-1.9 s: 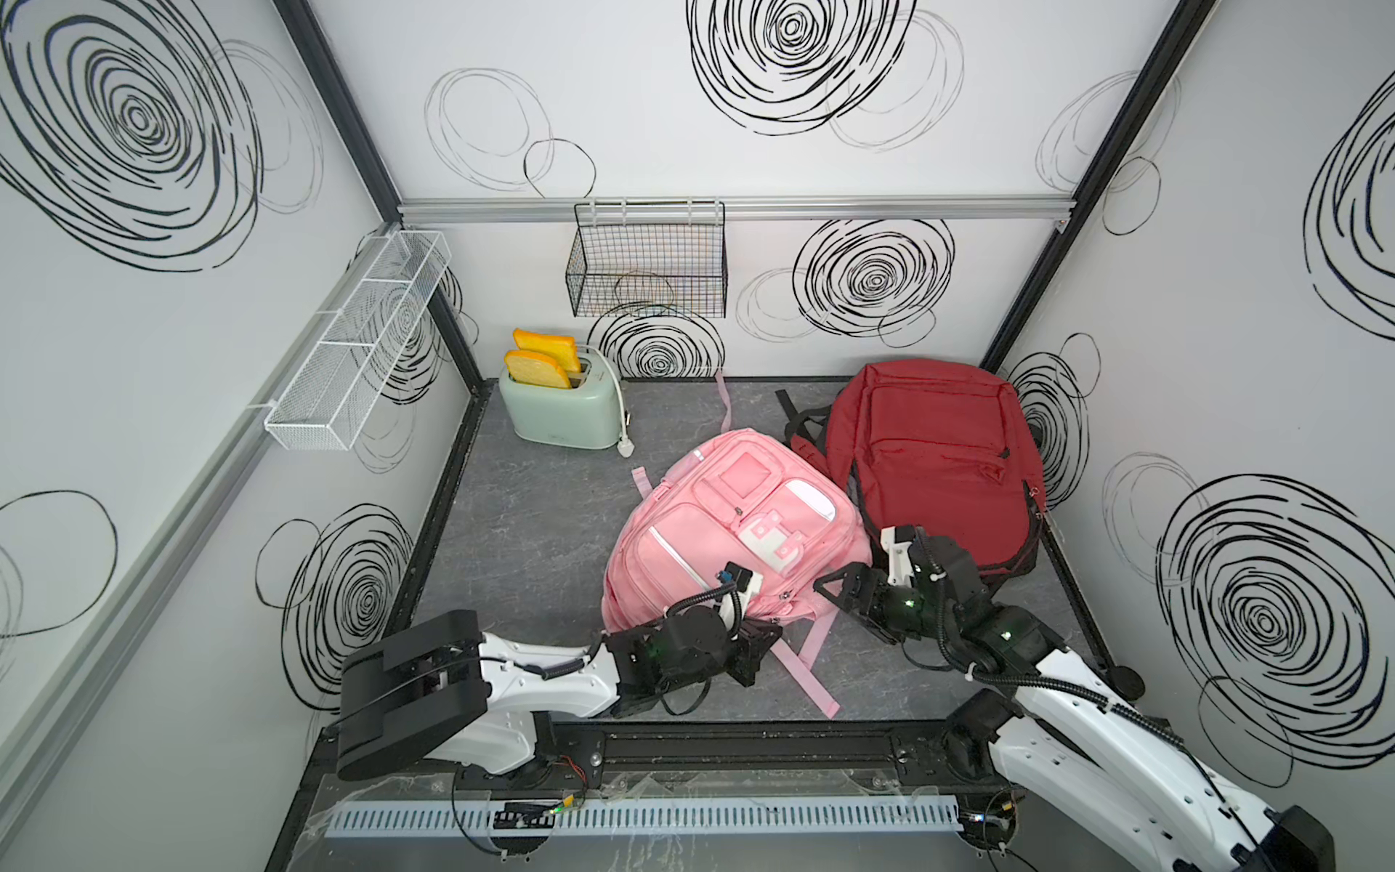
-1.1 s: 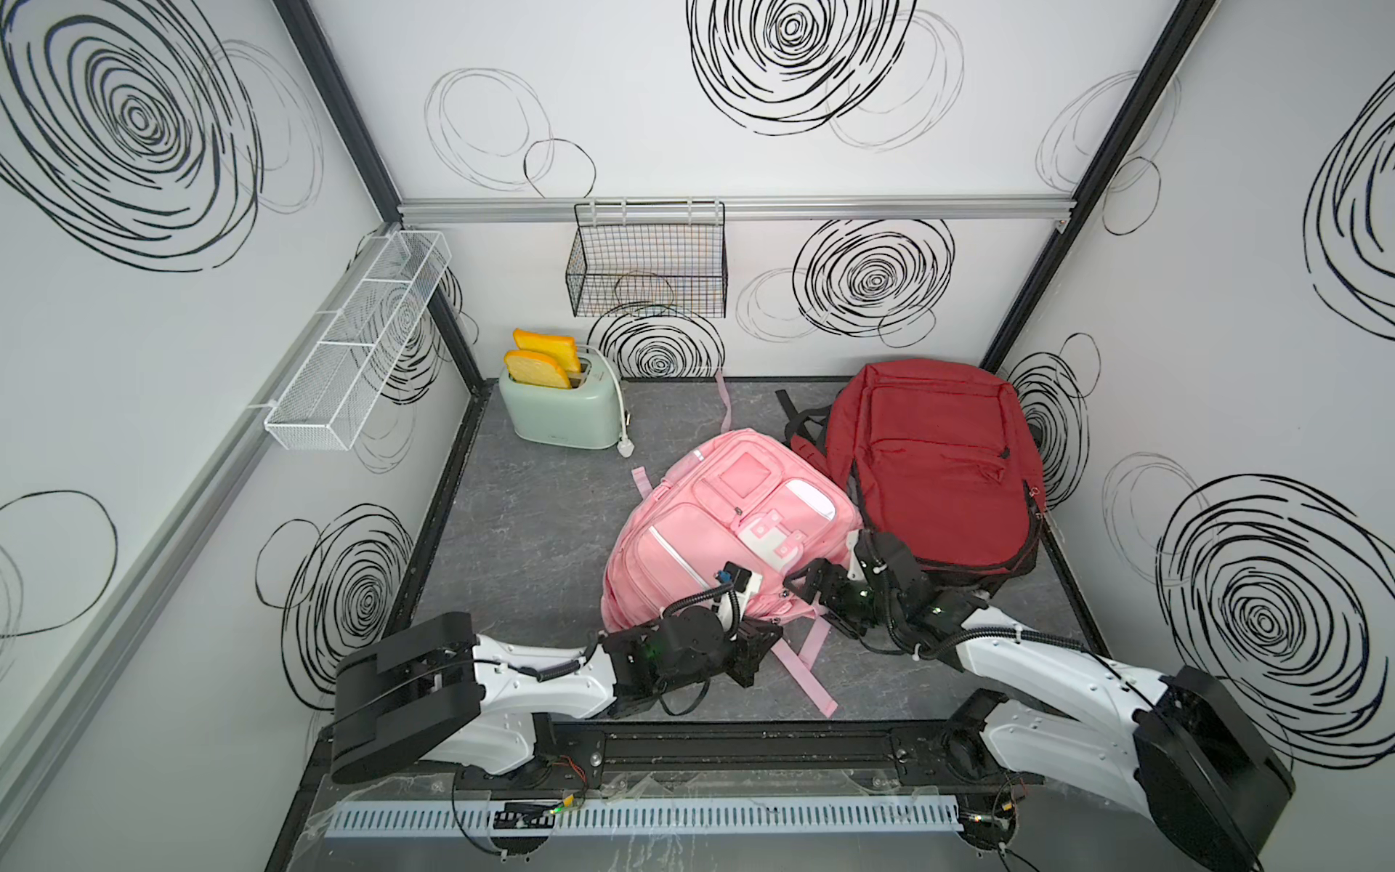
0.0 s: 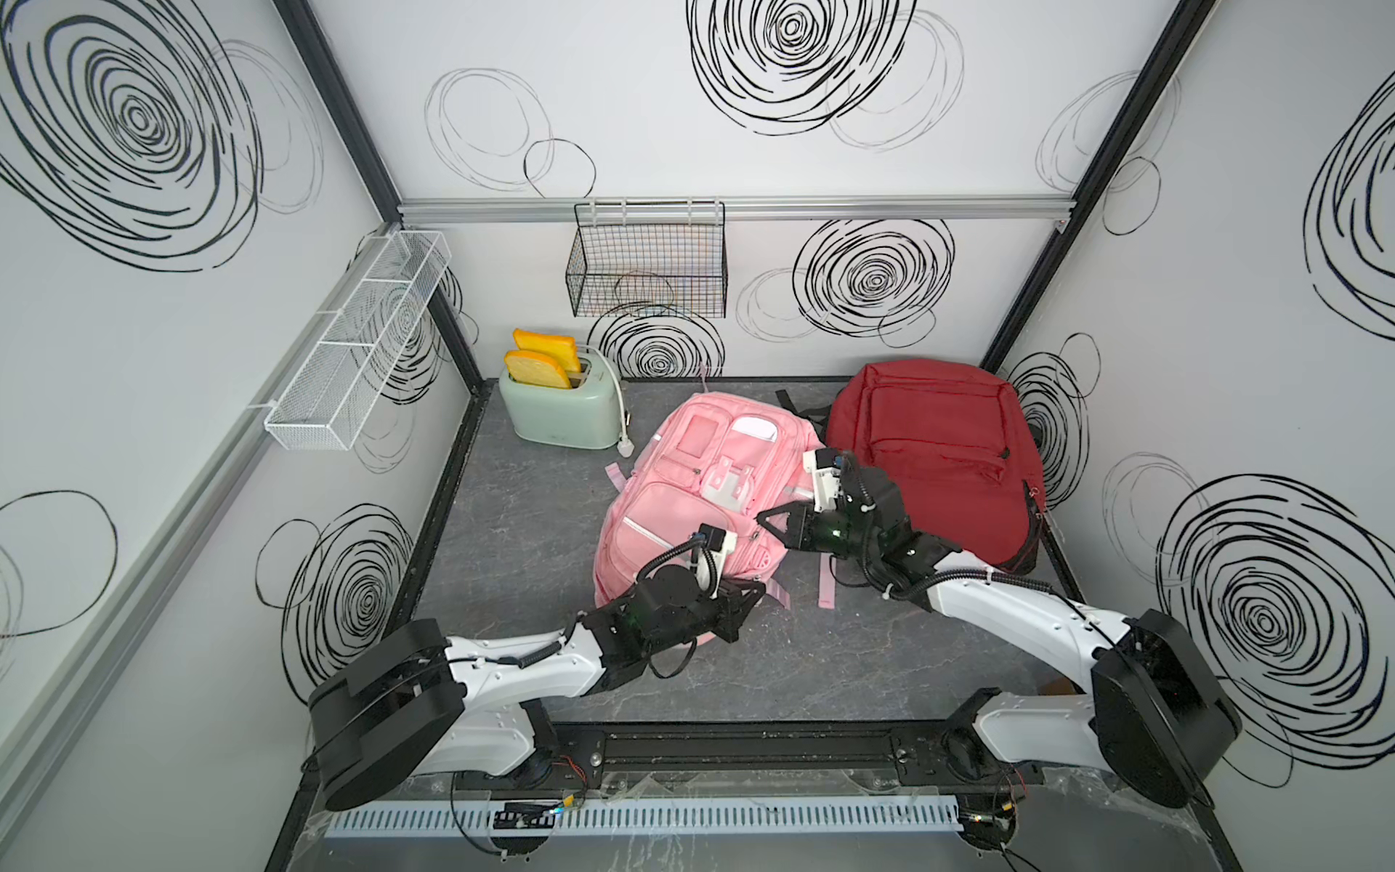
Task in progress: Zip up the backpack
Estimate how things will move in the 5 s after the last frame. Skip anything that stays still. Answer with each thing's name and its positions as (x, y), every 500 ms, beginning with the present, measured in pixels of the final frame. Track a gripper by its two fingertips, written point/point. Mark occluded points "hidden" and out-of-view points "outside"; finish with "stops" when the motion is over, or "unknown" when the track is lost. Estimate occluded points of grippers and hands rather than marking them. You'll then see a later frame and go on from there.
robot's right gripper: (760, 516)/(763, 517) (783, 500)/(786, 501) (779, 504)/(807, 515) (797, 526)/(828, 544) (758, 556)/(787, 569) (766, 548)/(769, 549) (774, 528)/(778, 528) (785, 526)/(789, 527) (773, 527)/(806, 539) (762, 562)/(793, 581) (747, 556)/(763, 564)

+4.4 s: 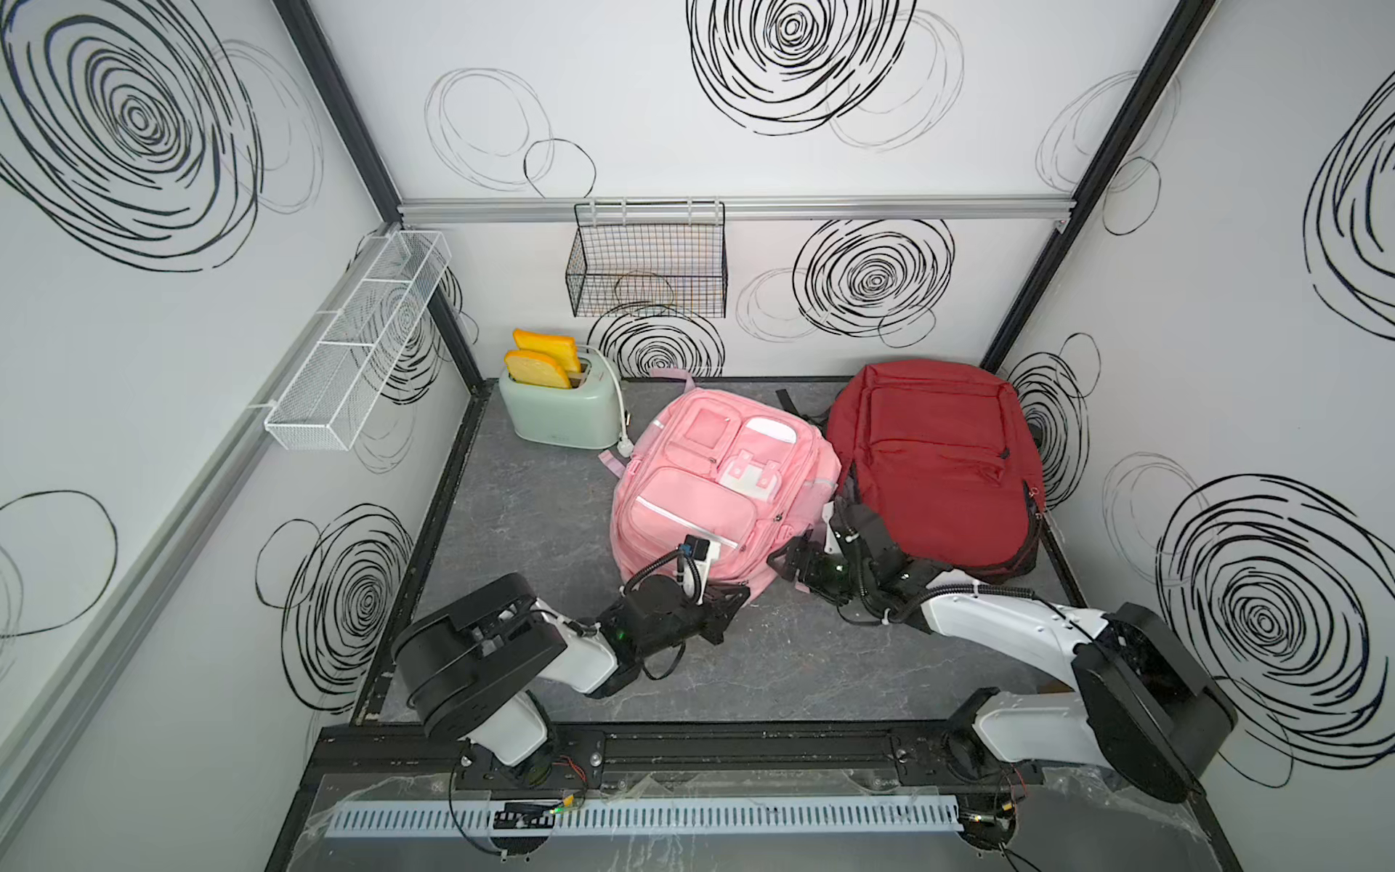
robot's right gripper: (767, 561)/(799, 579) (743, 551)/(768, 566) (757, 555)/(759, 556) (775, 525)/(777, 525) (794, 531)/(797, 532) (779, 526)/(812, 538) (754, 566)/(788, 582) (754, 568)/(775, 578) (760, 557)/(764, 558) (768, 544)/(771, 544) (776, 538)/(779, 537)

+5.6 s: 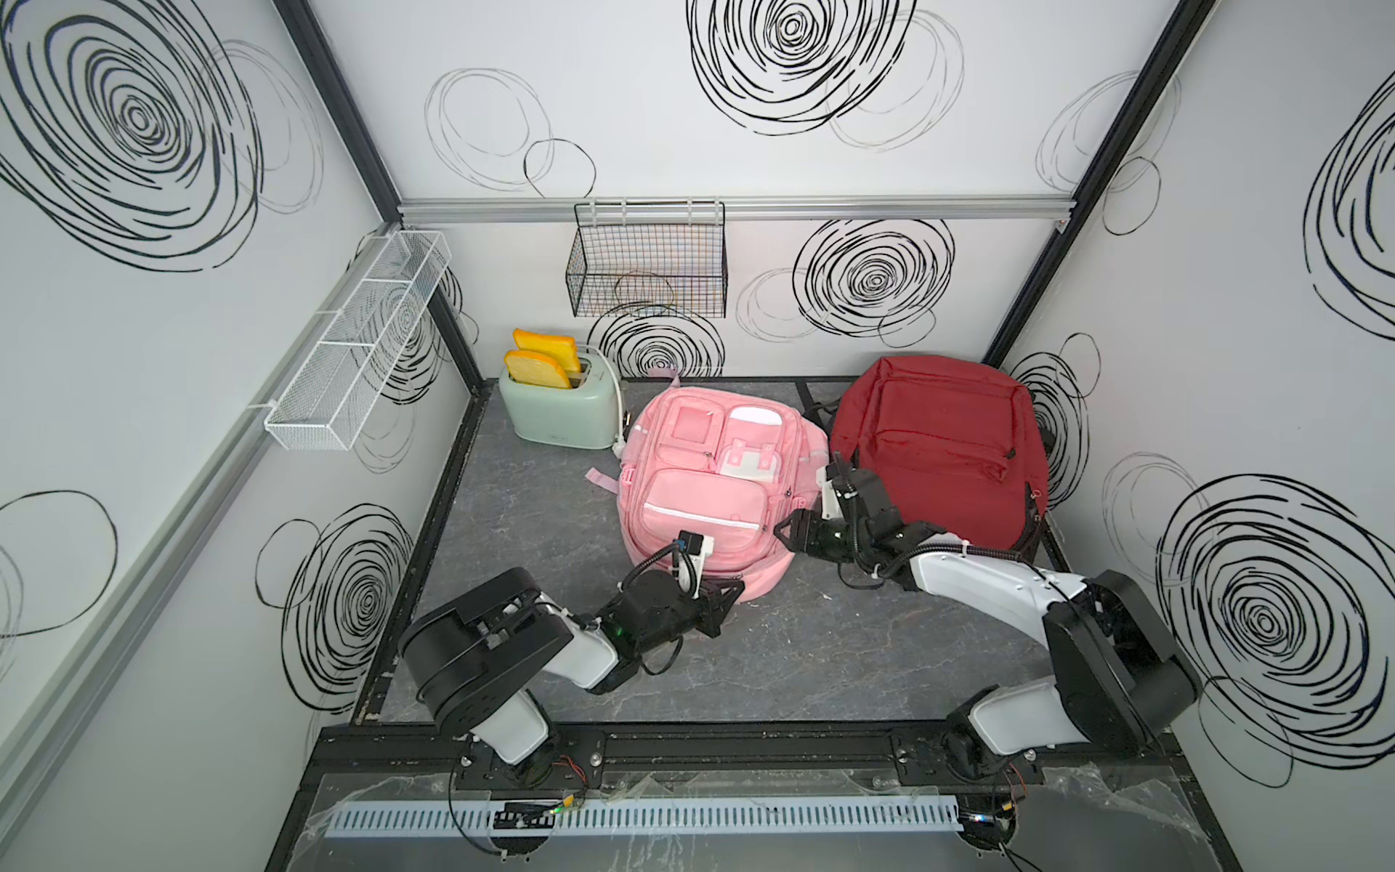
robot's right gripper: (773, 532)/(798, 539) (752, 566)/(776, 577) (752, 570)/(754, 571) (756, 547)/(758, 547) (768, 542)/(771, 541) (788, 529)/(791, 528) (799, 531)/(807, 531) (784, 531)/(813, 541) (761, 562)/(789, 575) (763, 574)/(765, 575) (767, 542)/(770, 542)

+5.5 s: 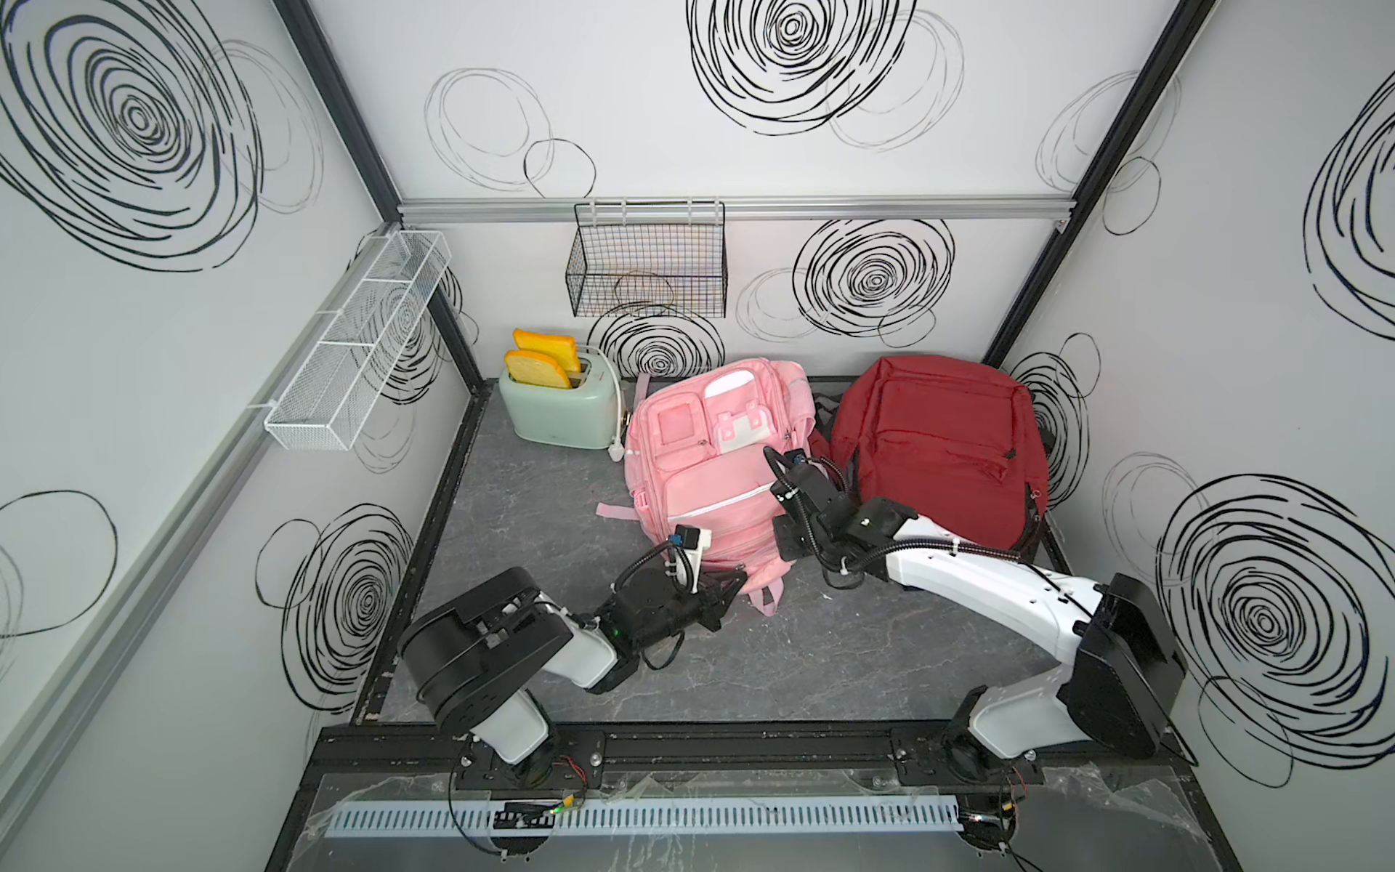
robot's right gripper: (791, 523)/(794, 522) (810, 525)/(814, 525) (798, 525)/(826, 534) (765, 573)/(793, 590) (757, 575)/(783, 595) (754, 564)/(776, 583) (763, 567)/(766, 570) (761, 554)/(765, 555) (773, 540)/(778, 539) (805, 530)/(810, 530) (806, 542)/(822, 545)

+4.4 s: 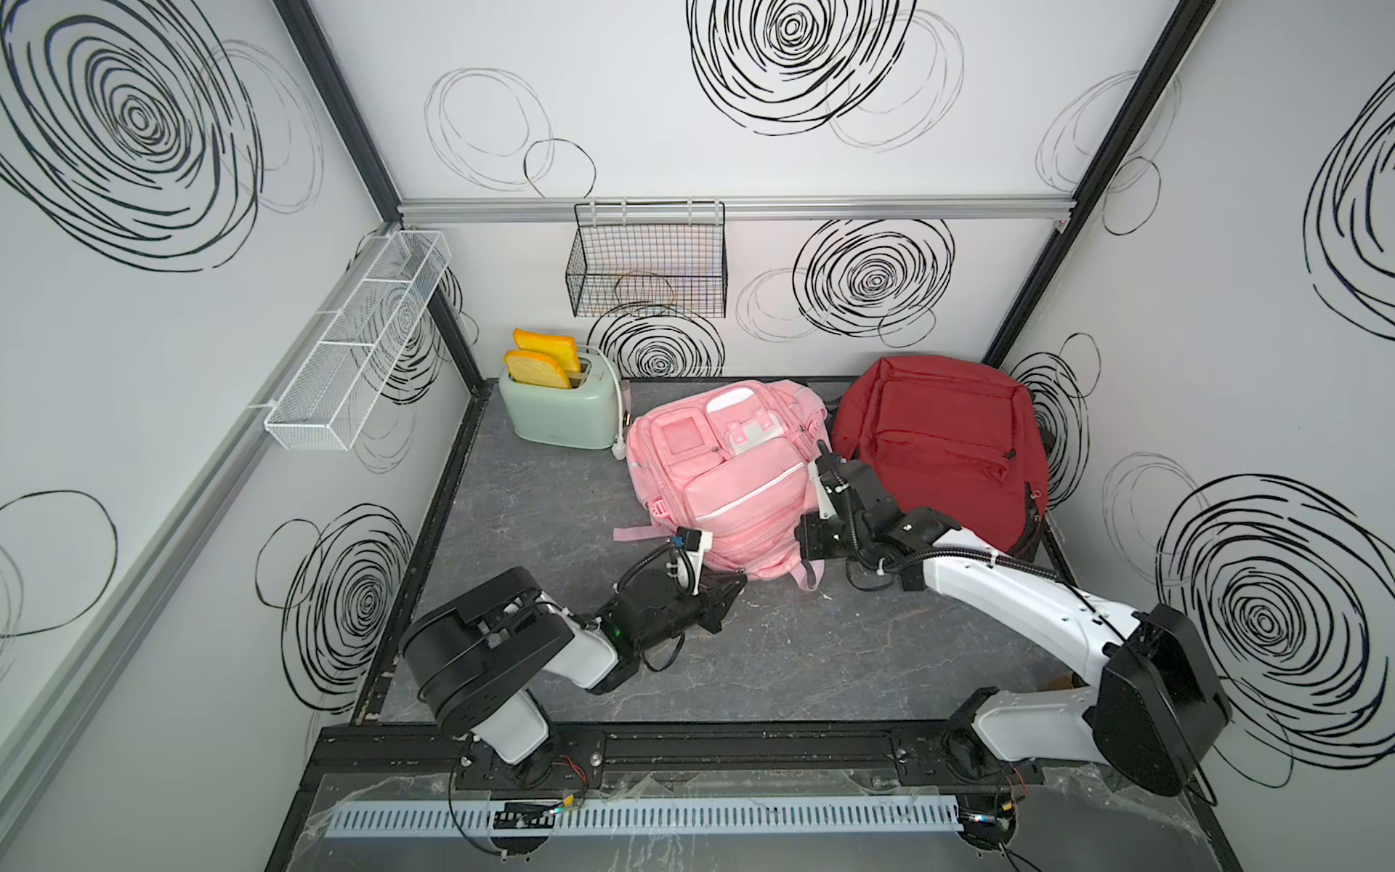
robot's right gripper: (798, 532)/(803, 532) (808, 539)/(815, 540) (798, 533)/(835, 550) (793, 555)/(824, 585) (781, 557)/(810, 588) (771, 555)/(800, 584) (762, 565)/(776, 575) (764, 565)/(768, 567) (769, 547)/(774, 547) (781, 540)/(787, 540) (797, 545)/(802, 545)

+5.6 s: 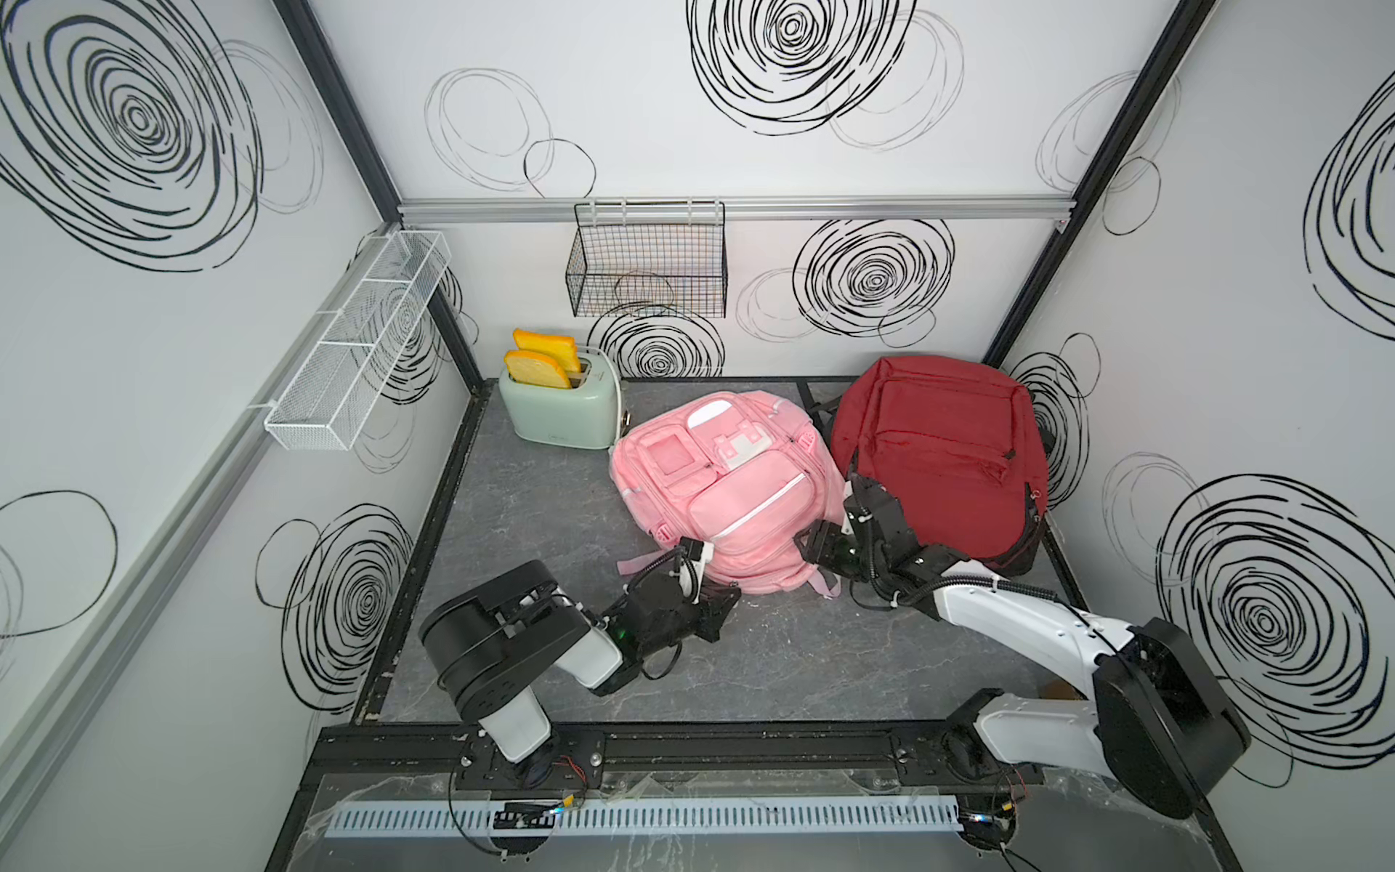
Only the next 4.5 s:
robot's right gripper: (795, 538)/(823, 550) (781, 553)/(817, 580) (753, 568)/(787, 597) (753, 551)/(782, 582) (751, 546)/(776, 574) (764, 561)/(773, 571) (762, 562)/(767, 565) (762, 549)/(768, 551) (766, 545)/(773, 546) (771, 539)/(777, 540)

